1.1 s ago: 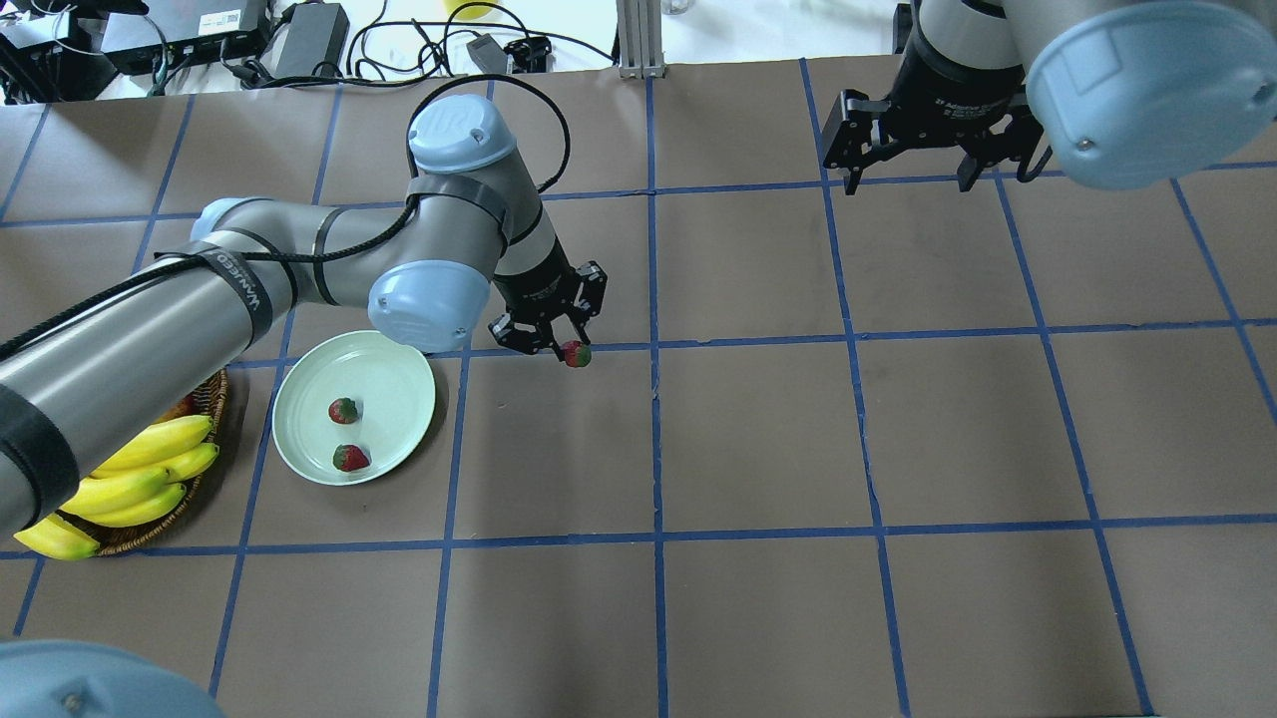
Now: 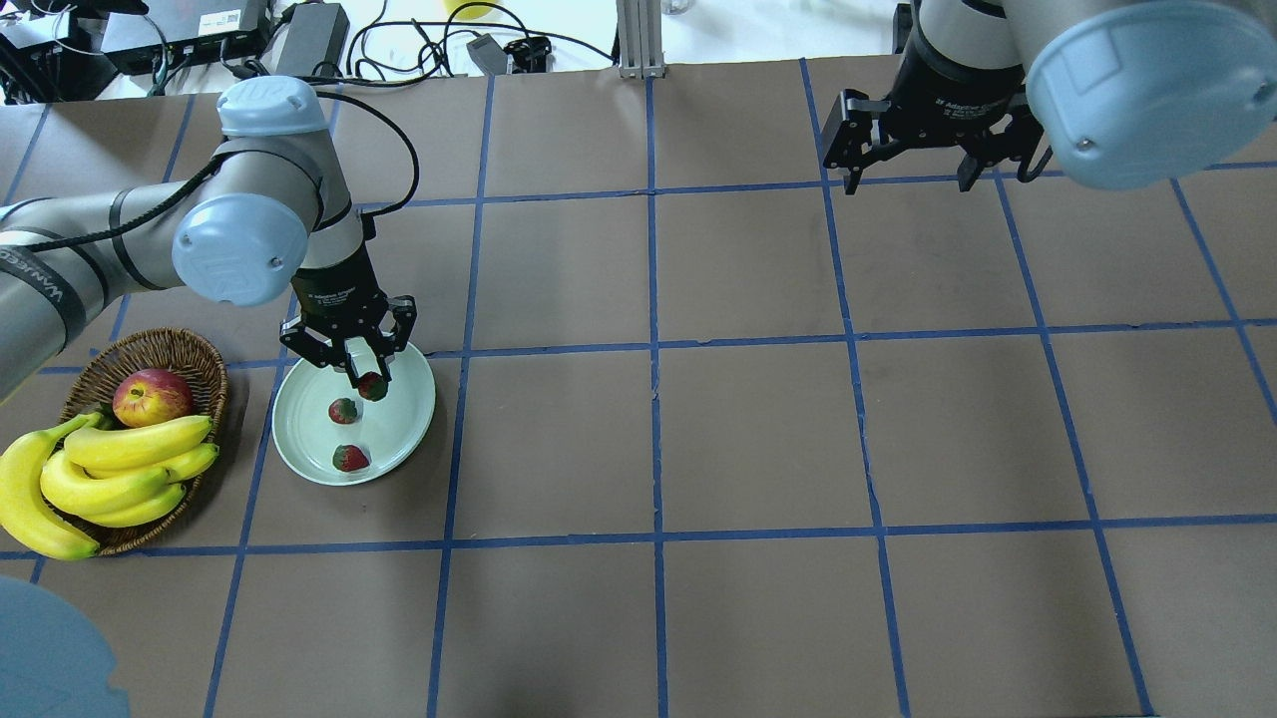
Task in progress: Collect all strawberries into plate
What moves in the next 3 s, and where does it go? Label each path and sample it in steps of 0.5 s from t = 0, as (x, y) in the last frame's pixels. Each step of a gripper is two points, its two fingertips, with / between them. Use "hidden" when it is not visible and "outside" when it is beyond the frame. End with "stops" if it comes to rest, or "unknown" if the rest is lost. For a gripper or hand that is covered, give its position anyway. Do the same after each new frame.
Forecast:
red strawberry: (371, 385) (374, 385) (398, 357) (381, 353) stops
robot's left gripper: (358, 383)/(384, 377) (332, 367)/(396, 352) (338, 299)/(419, 278) (318, 246)/(408, 230) (293, 231)/(387, 223) (248, 244)/(349, 244) (277, 252)/(373, 248)

